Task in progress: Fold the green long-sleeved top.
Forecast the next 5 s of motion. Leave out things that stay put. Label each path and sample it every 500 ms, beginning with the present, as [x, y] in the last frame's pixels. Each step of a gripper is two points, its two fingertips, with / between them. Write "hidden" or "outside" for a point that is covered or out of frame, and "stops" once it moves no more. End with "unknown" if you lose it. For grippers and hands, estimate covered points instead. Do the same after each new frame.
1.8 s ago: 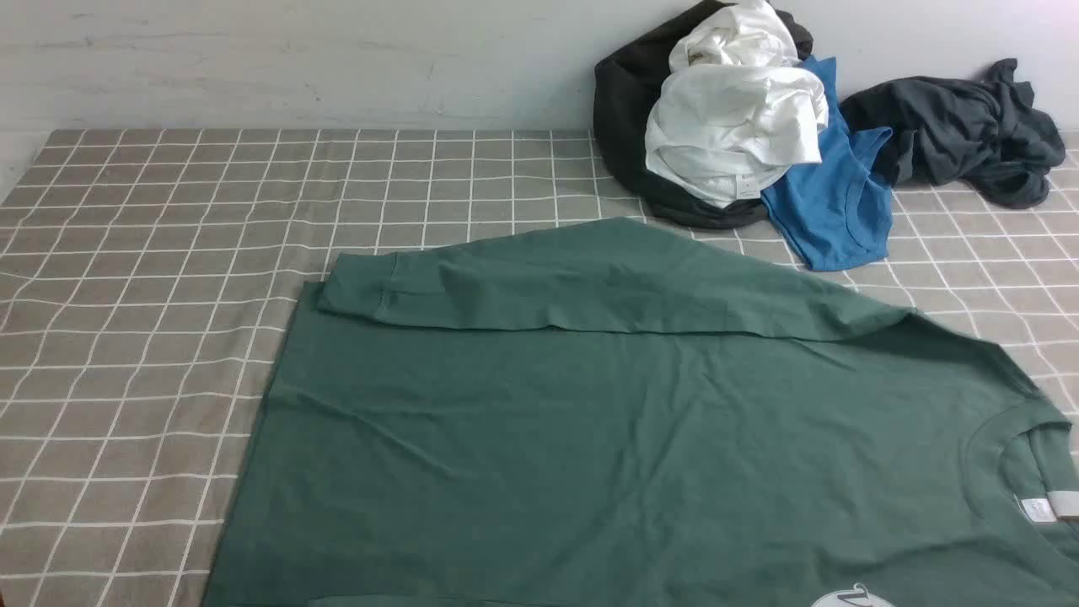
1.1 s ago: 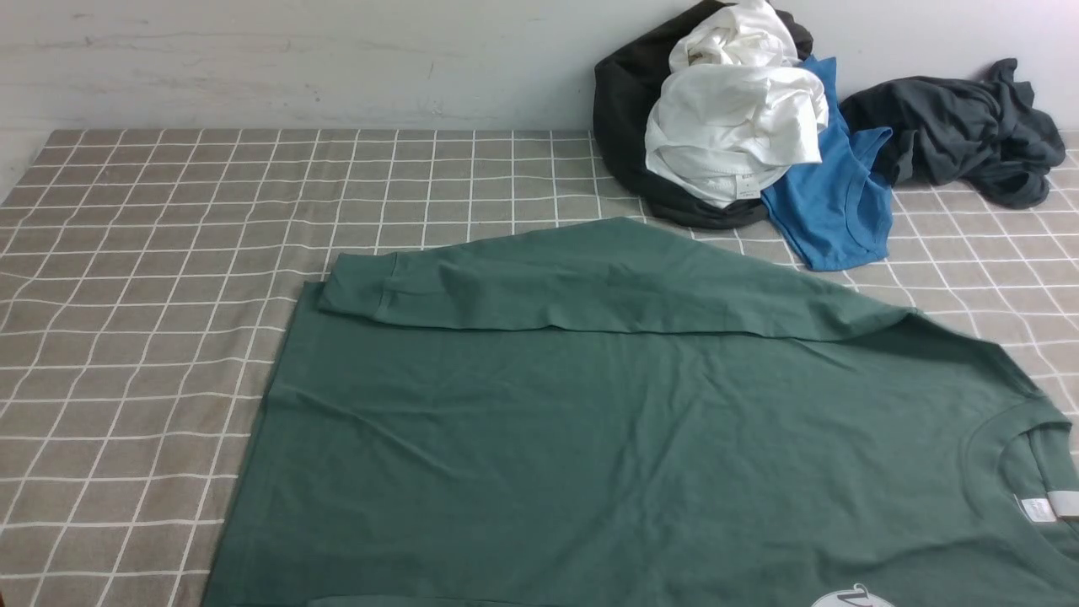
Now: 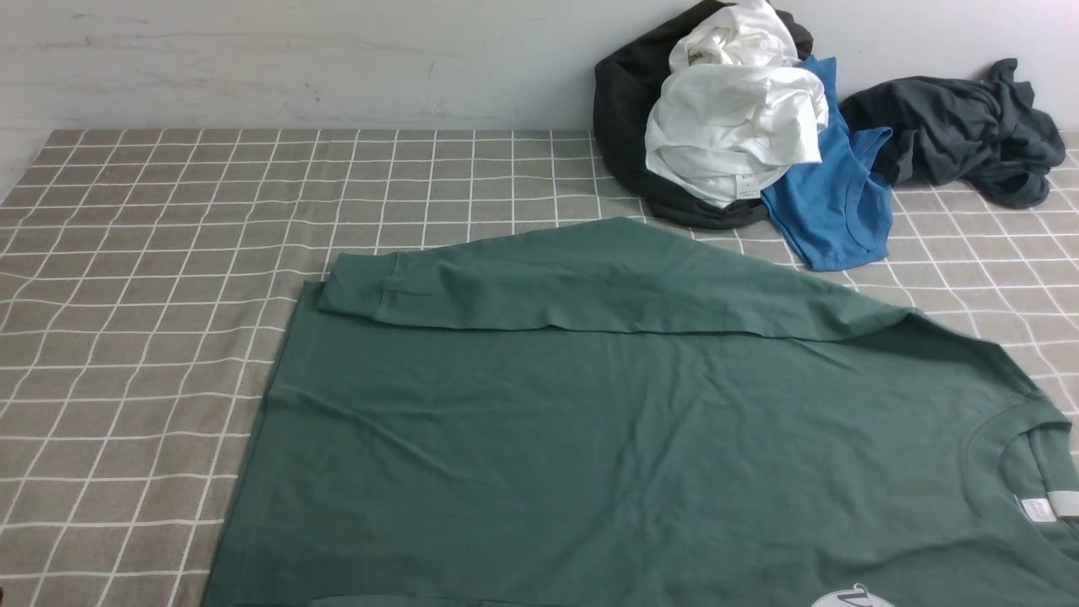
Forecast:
robot's left gripper: outside outside outside [113, 597]/[120, 600] outside outside outside outside outside outside [289, 412]/[292, 414]
robot's right gripper: outside outside outside [1066, 467]/[1066, 467] outside outside outside [933, 605]/[933, 605] [931, 602]/[931, 602] [928, 597]/[928, 597] [941, 591]/[941, 591]

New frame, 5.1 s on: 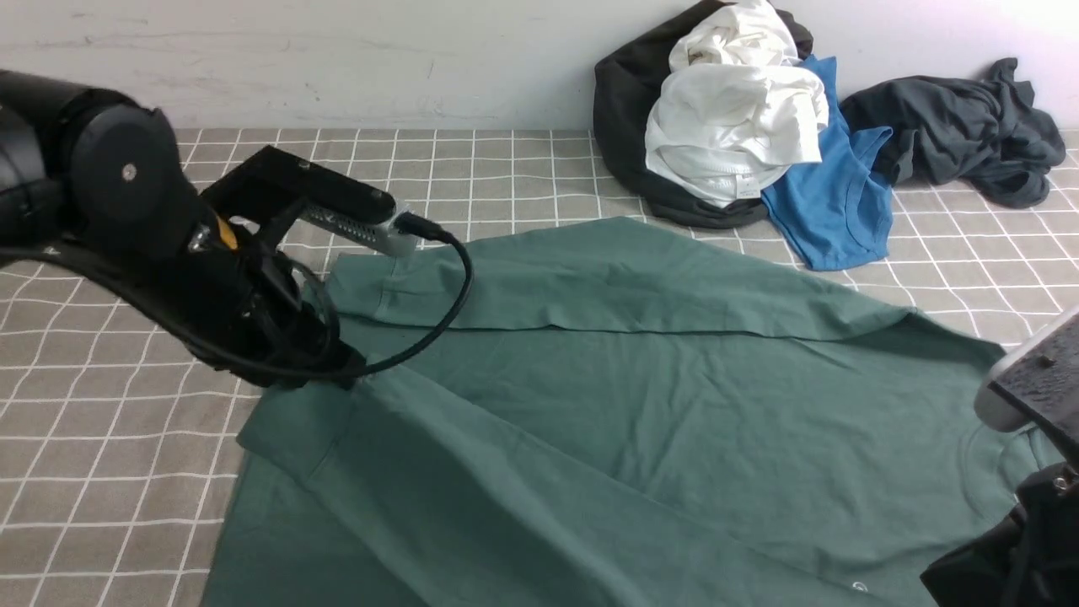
robot's left gripper: [299, 379]/[302, 381] [304, 406]/[320, 412] [285, 259]/[343, 269] [326, 275]/[378, 277] [353, 293]/[361, 293] [329, 273]/[333, 273] [237, 506]/[241, 506] [228, 545]/[279, 569] outside outside outside
robot's right gripper: [943, 587]/[943, 587] [948, 585]/[948, 585] [927, 473]/[927, 473] [915, 498]/[916, 498] [915, 497]/[915, 497] [932, 506]/[932, 506] [950, 564]/[950, 564] [922, 597]/[922, 597] outside stops

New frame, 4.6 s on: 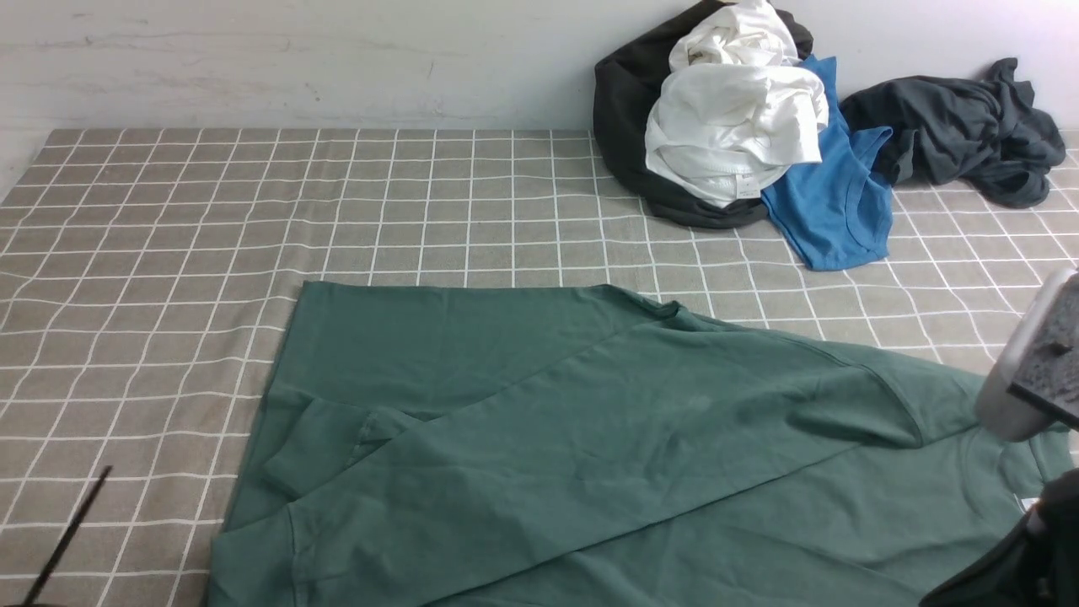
green long-sleeved top: [620, 492] [620, 492] [620, 492] [620, 492] [620, 490] [619, 489] [619, 489] [615, 477] [616, 424] [620, 392] [617, 385]
robot's left gripper: outside outside outside outside outside outside outside outside [264, 325]/[266, 328] [298, 270]/[300, 272] [302, 266]/[317, 282]
robot's right gripper: outside outside outside outside outside outside outside outside [905, 354]/[905, 352] [849, 297]/[850, 295] [812, 295]/[830, 278]

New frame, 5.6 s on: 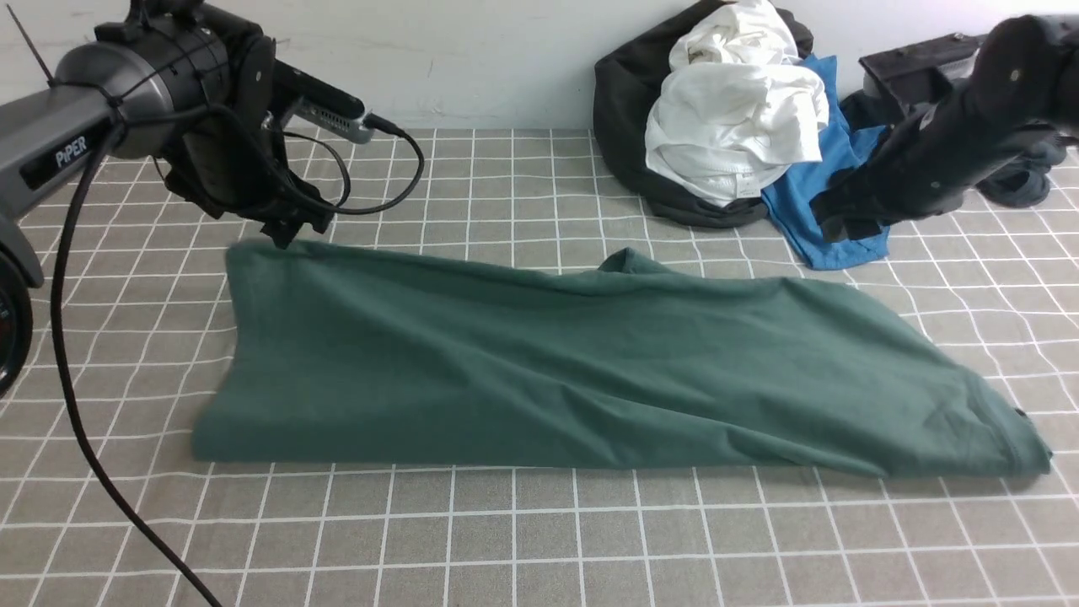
green long-sleeved top: [595, 366] [599, 369] [599, 369] [597, 369] [600, 371] [616, 375] [631, 380] stops
robot's left gripper: [228, 212]/[284, 238] [243, 240]/[282, 255] [363, 384]/[363, 384] [510, 498]/[510, 498] [492, 492]/[492, 492] [312, 419]/[312, 419] [258, 420]/[258, 420] [214, 493]/[214, 493] [196, 502]/[196, 502] [206, 484]/[206, 484] [187, 456]/[187, 456]
robot's right gripper: [824, 236]/[870, 221] [812, 292]/[844, 279] [1000, 369]/[1039, 368] [958, 433]/[1041, 438] [984, 409]/[998, 407] outside [575, 247]/[581, 243] [444, 305]/[486, 274] [527, 262]/[564, 232] [615, 343]/[615, 343] [579, 276]/[579, 276]

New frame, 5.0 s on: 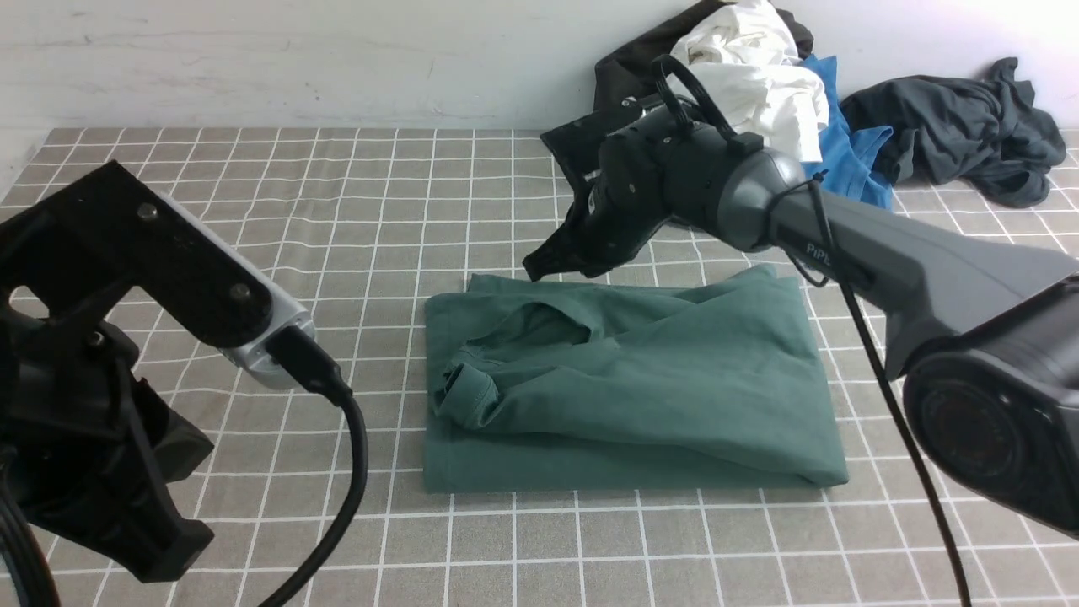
robot's left gripper: [187, 456]/[187, 456] [170, 431]/[170, 431] outside outside outside outside outside outside outside outside outside
robot's right gripper: [577, 267]/[577, 267] [646, 221]/[646, 221] [762, 120]/[762, 120] outside outside outside outside outside outside stops

